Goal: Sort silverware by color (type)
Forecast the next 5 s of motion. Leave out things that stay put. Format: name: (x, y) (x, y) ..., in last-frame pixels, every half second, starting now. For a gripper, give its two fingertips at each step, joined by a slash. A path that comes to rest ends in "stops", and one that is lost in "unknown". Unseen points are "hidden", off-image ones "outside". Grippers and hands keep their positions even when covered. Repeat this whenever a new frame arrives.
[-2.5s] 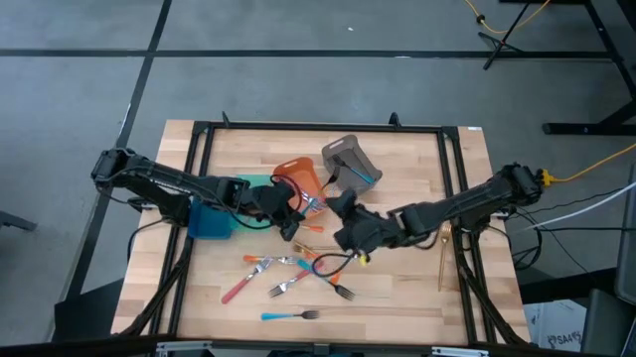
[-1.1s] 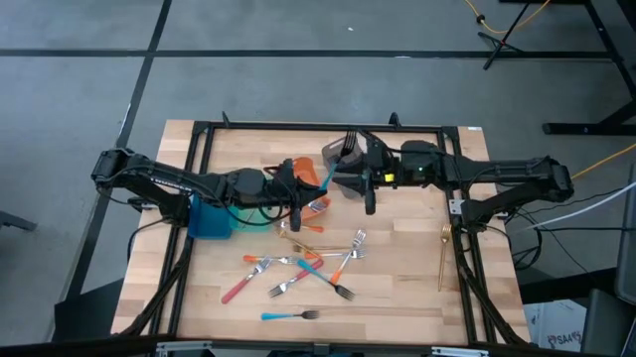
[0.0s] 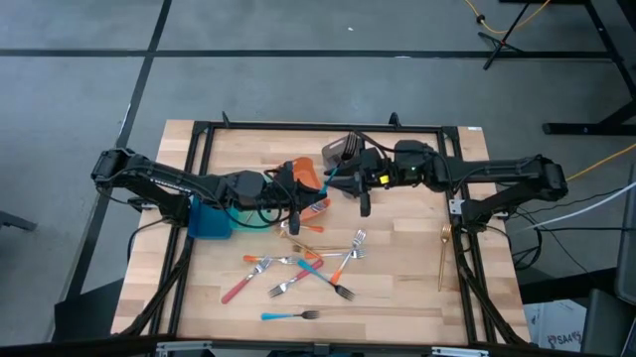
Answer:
black fork with blue handle: (338, 164) (338, 167) (340, 170) (346, 169) (355, 161) (360, 157) (362, 169) (366, 177) (372, 172) (371, 169) (374, 176)
robot's right gripper: (325, 183)/(325, 176) (325, 180)/(325, 180) (325, 180)/(325, 180) (335, 178)/(335, 178) (361, 158)/(361, 158) (361, 166)/(361, 166) (361, 182)/(361, 182) (364, 182)/(364, 182) (373, 167)/(373, 167) (373, 172)/(373, 172) (374, 178)/(374, 178)

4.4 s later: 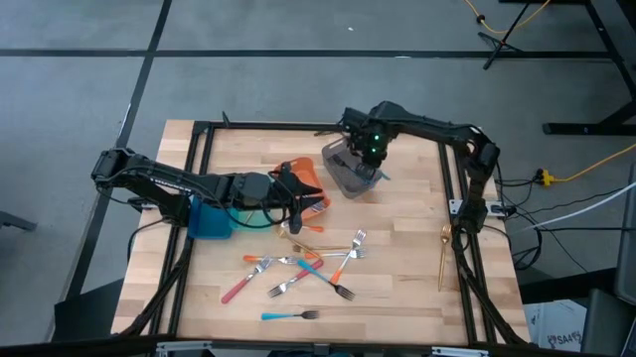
black fork with blue handle: (370, 168) (375, 177) (373, 176) (368, 174) (359, 170) stops
robot's right gripper: (372, 168)/(372, 168) (373, 178)/(373, 178) (372, 178)/(372, 178) (370, 179)/(372, 176) (371, 179)/(373, 175) (377, 164)/(379, 160) (388, 179)/(390, 174) (401, 190)/(404, 185) (429, 216)/(434, 213) (436, 243)/(442, 241) (438, 250)/(444, 248)

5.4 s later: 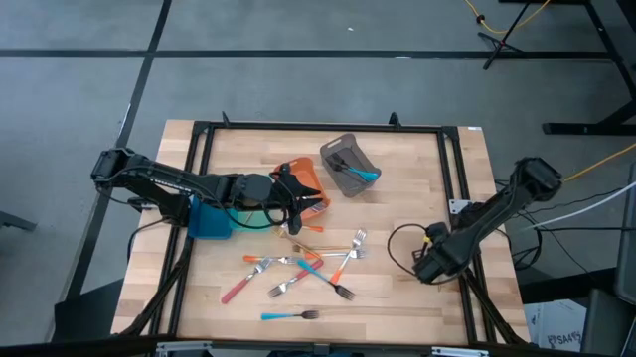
robot's right gripper: (441, 256)/(446, 255) (442, 254)/(448, 252) (445, 253)/(451, 251) (444, 254)/(449, 252) (430, 255)/(435, 253) (435, 251)/(440, 249) (435, 251)/(440, 249) (432, 255)/(434, 254) (428, 259)/(430, 258) (428, 258)/(428, 257) (408, 247)/(408, 247)

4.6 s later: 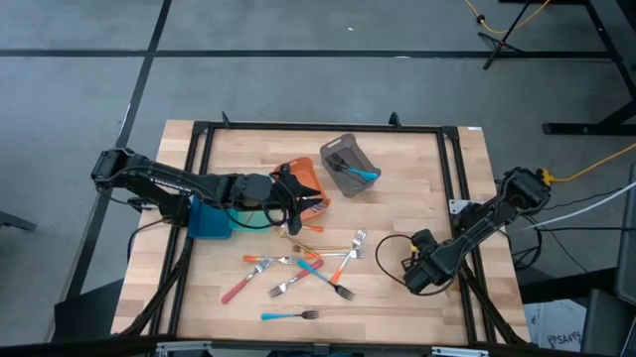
gold fork: hidden hidden (386, 220) (354, 200) (339, 182) (333, 178) (331, 178) (331, 178) (323, 180) (285, 196) (254, 209)
robot's left gripper: (321, 193)/(322, 199) (321, 193)/(322, 199) (323, 193)/(324, 198) (332, 198)/(333, 204) (331, 185)/(334, 190) (330, 182)/(332, 187) (330, 183)/(332, 187) (331, 185)/(332, 186) (329, 185)/(329, 186) (297, 201)/(298, 202) (243, 222)/(244, 223)
robot's right gripper: (428, 257)/(428, 257) (403, 241)/(403, 241) (380, 212)/(380, 212) (351, 186)/(351, 186) (339, 174)/(339, 174) (329, 177)/(329, 177) (327, 180)/(327, 180) (327, 180)/(327, 180) (328, 181)/(331, 175) (348, 186)/(350, 180) (351, 191)/(354, 184)

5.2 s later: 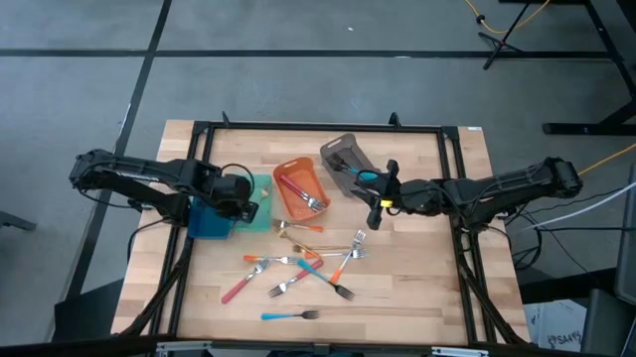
robot's left gripper: (240, 218)/(241, 219) (245, 216)/(246, 216) (245, 215)/(246, 215) (244, 211)/(247, 213) (244, 211)/(247, 213) (244, 214)/(247, 216) (246, 210)/(249, 211) (260, 224)/(262, 226) (257, 252)/(259, 255) (248, 272)/(251, 274) (247, 276)/(249, 279)

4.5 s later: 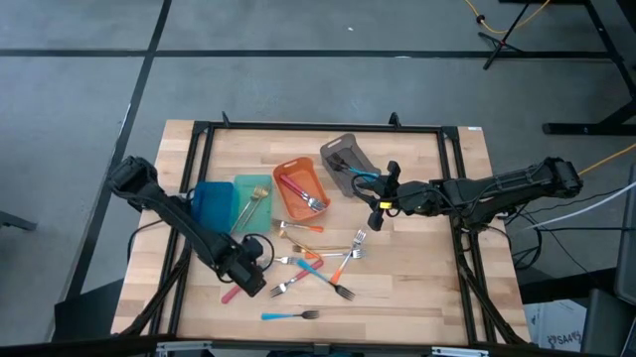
silver fork with pink handle: (246, 281) (246, 281) (246, 281) (246, 281) (246, 281) (246, 281) (246, 280) hidden hidden (298, 194) (300, 183)
robot's left gripper: (248, 272)/(251, 274) (247, 276)/(249, 279) (249, 275)/(251, 278) (249, 275)/(251, 278) (249, 275)/(251, 278) (249, 276)/(251, 279) (250, 277)/(251, 278) (255, 278)/(256, 280) (291, 238)/(291, 240) (301, 189)/(300, 192) (299, 188)/(298, 190)

